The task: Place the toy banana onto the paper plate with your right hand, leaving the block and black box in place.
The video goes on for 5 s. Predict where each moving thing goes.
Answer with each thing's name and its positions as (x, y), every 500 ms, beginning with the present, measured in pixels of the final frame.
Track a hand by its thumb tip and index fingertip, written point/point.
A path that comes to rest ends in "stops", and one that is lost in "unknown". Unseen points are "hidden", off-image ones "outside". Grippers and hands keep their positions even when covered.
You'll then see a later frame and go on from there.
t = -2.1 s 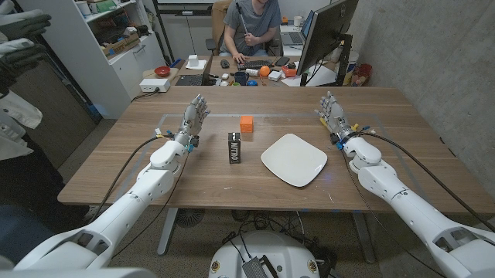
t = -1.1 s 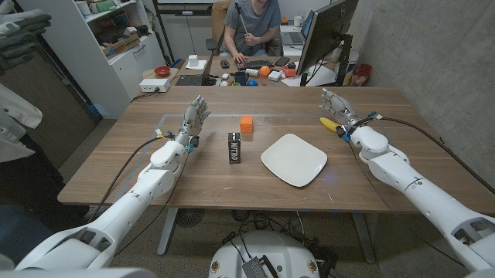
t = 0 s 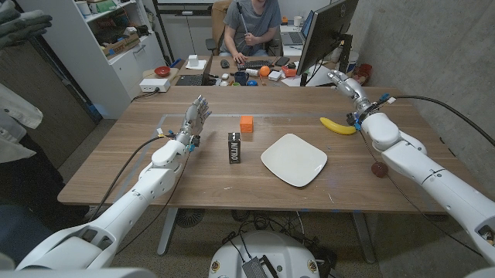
right robot hand: (331, 86)/(328, 73) (329, 72)/(334, 65) (330, 70)/(337, 61) (329, 74)/(338, 61) (328, 78)/(338, 61) (328, 84)/(339, 64) (330, 91)/(338, 71) (330, 98)/(337, 79) (329, 104)/(336, 86) (329, 111)/(334, 94) (326, 116)/(331, 101)

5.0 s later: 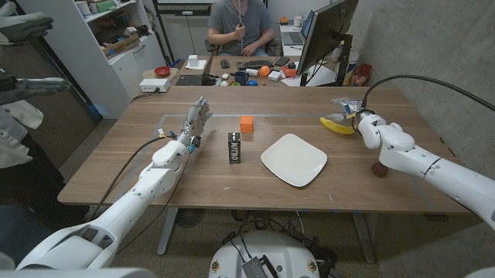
yellow toy banana: (338, 127) (338, 127) (338, 127) (339, 127) (340, 126) (341, 126) (342, 124) (341, 118) (340, 113) stops
right robot hand: (326, 117)/(331, 101) (326, 122)/(334, 107) (328, 127)/(333, 114) (330, 129)/(335, 117) (331, 129)/(336, 117) (332, 128)/(337, 116) (332, 126)/(337, 115) (332, 121)/(336, 110) (331, 116)/(336, 105) stops

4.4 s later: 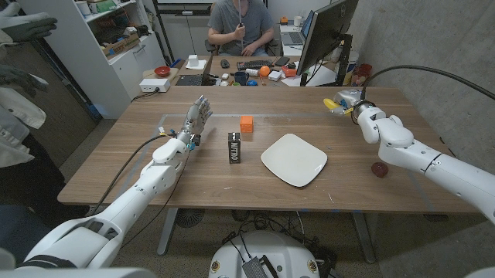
yellow toy banana: (339, 108) (337, 110) (336, 111) (333, 112) (326, 116) (317, 122) (307, 128) (298, 134) (293, 140) (289, 146) (287, 151)
right robot hand: (330, 111)/(335, 100) (330, 113)/(334, 101) (329, 115)/(332, 102) (326, 117)/(329, 104) (320, 122)/(323, 108) (311, 128)/(314, 114) (302, 134)/(304, 120) (293, 141)/(294, 126) (289, 147)/(288, 133) (285, 153)/(283, 140) (282, 157)/(280, 144)

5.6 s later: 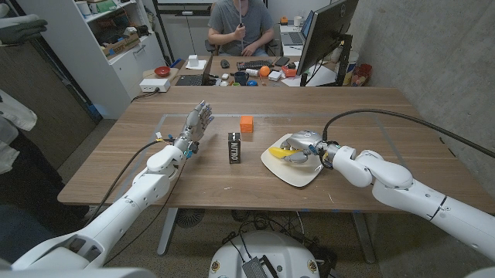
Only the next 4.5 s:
right robot hand: (283, 158)/(282, 145) (284, 160)/(280, 146) (286, 161)/(279, 146) (286, 163)/(278, 145) (284, 163)/(277, 143) (280, 158)/(275, 137) (275, 152)/(273, 130) (274, 140)/(274, 120) (274, 128)/(274, 110) (273, 120)/(273, 101)

